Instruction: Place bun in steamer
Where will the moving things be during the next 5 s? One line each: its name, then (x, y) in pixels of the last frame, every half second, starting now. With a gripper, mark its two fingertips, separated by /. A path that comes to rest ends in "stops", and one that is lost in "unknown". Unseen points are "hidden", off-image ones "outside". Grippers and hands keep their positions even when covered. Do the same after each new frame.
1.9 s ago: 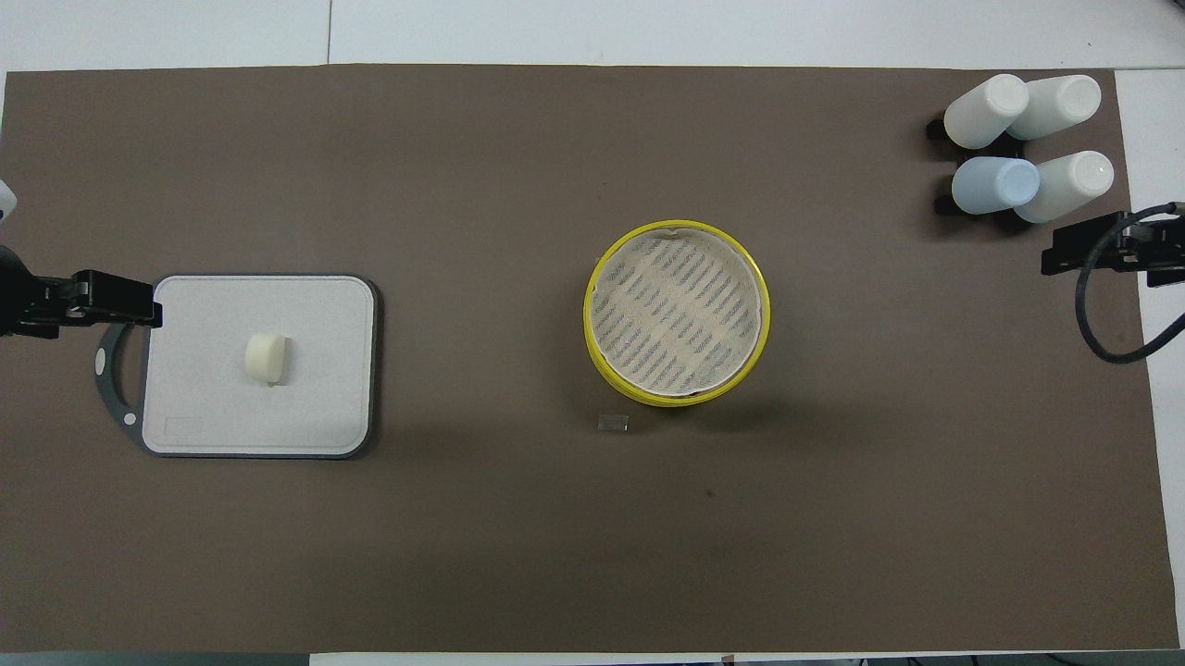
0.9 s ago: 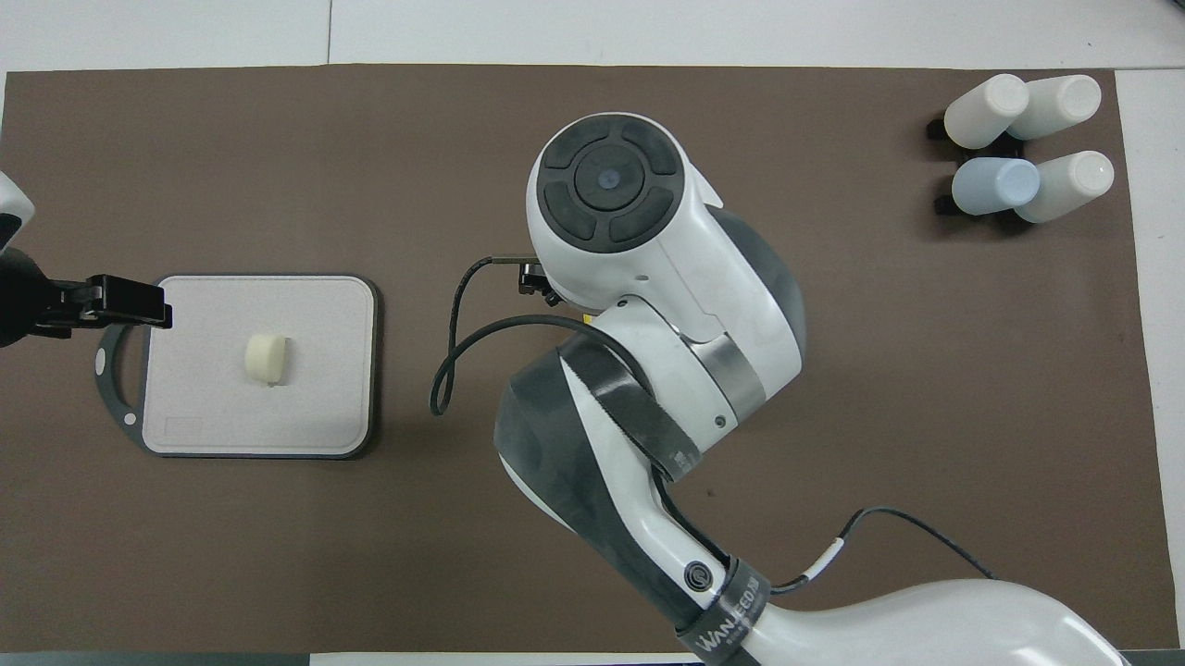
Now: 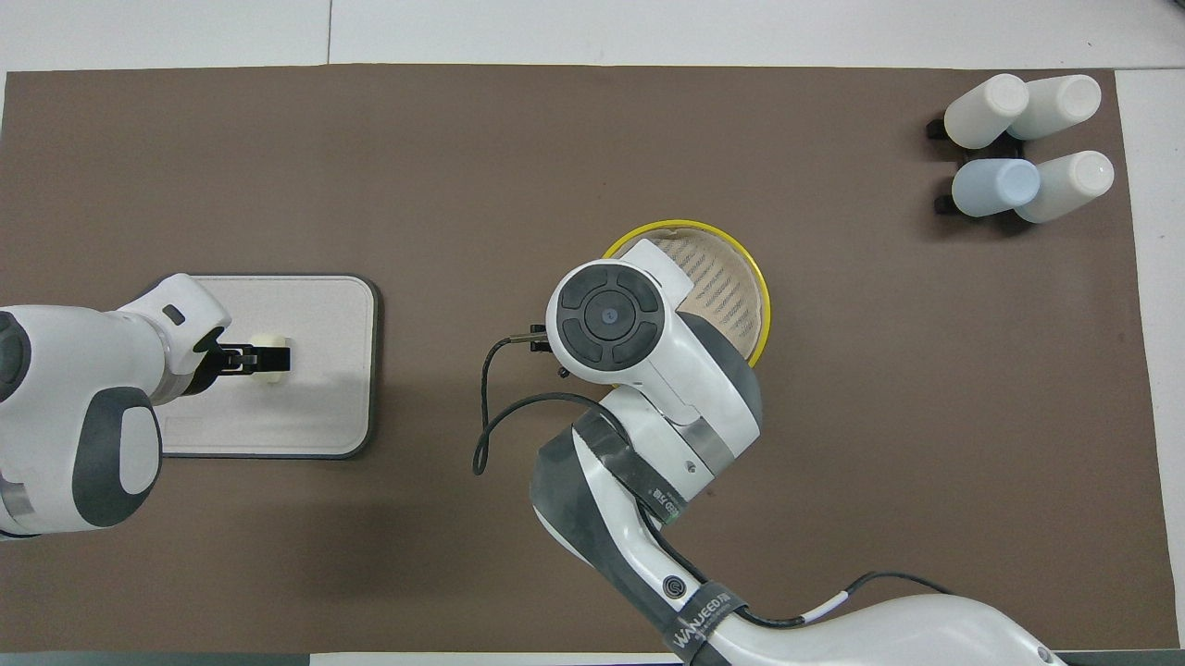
white bun: (267, 357) (267, 357) (267, 357) (268, 354) (283, 326) (319, 301) (517, 307) hidden hidden hidden (665, 300)
yellow-rimmed woven steamer lid: (678, 313) (678, 313) (678, 313) (694, 309) (824, 256) (960, 211) (1099, 242) (1134, 273) (1123, 282) (1116, 283) (995, 265)
robot's left gripper: (279, 355)/(209, 357) (294, 345)/(227, 345) (293, 345)/(234, 345) (278, 345)/(256, 345) (265, 336)/(253, 336) (321, 272)/(310, 275) (527, 276)/(518, 278) (646, 296)/(638, 298) (662, 291)/(646, 295) (674, 281)/(605, 299) (546, 248)/(464, 279)
robot's right gripper: (635, 339)/(563, 341) (627, 334)/(568, 340) (613, 339)/(580, 343) (597, 334)/(590, 335) (650, 301)/(642, 302) (885, 245)/(877, 247) (1048, 271)/(1039, 273) (1054, 306)/(1045, 308) (1045, 310)/(1037, 313) (1040, 310)/(1032, 312) (914, 290)/(905, 292)

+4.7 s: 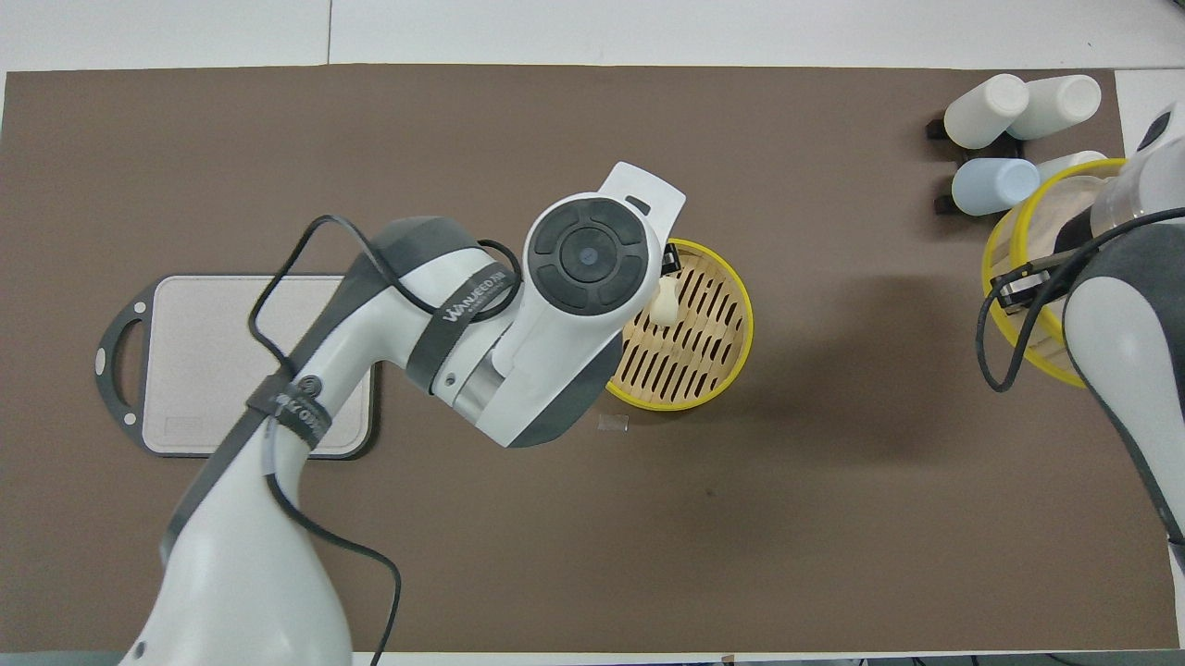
yellow-rimmed woven steamer lid: (1096, 274) (932, 262) (760, 280) (693, 292) (680, 300) (675, 305) stops
robot's left gripper: (644, 266)/(569, 289) (447, 237)/(359, 265) (228, 235)/(133, 251) (174, 256)/(79, 264) (181, 274)/(88, 282) (163, 290)/(68, 297) (161, 294)/(65, 300) (161, 296)/(65, 302) (160, 300)/(64, 306) stops
robot's right gripper: (1013, 301)/(1004, 303) (830, 288)/(821, 289) (662, 288)/(654, 289) (597, 301)/(589, 301) (596, 301)/(589, 301) (587, 310)/(580, 310) (587, 313)/(580, 313) (585, 314)/(577, 314) (587, 317)/(575, 317) (593, 327)/(582, 327) (593, 328)/(582, 327)

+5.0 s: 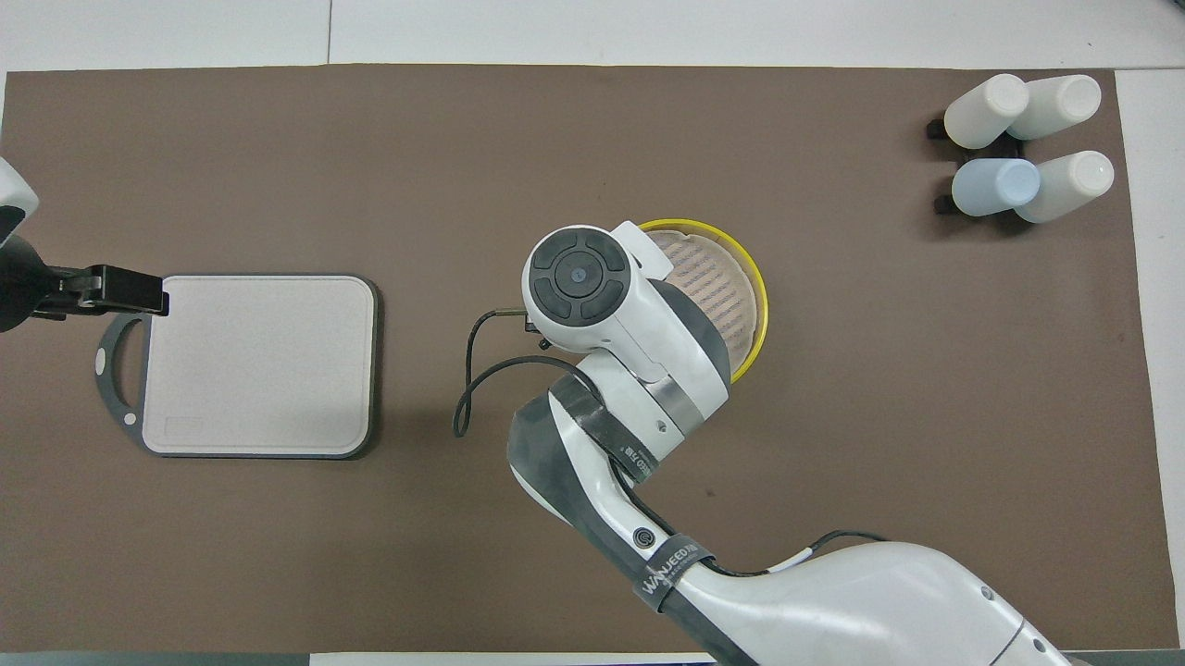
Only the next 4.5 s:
robot's right gripper: (593, 327)/(582, 327) (594, 328)/(581, 327) (592, 330)/(580, 328) (591, 333)/(576, 331) (648, 296)/(582, 284) (908, 258)/(812, 248) (1042, 275)/(943, 264) (1089, 295)/(989, 286) (1094, 283)/(994, 273) (1094, 272)/(994, 261)

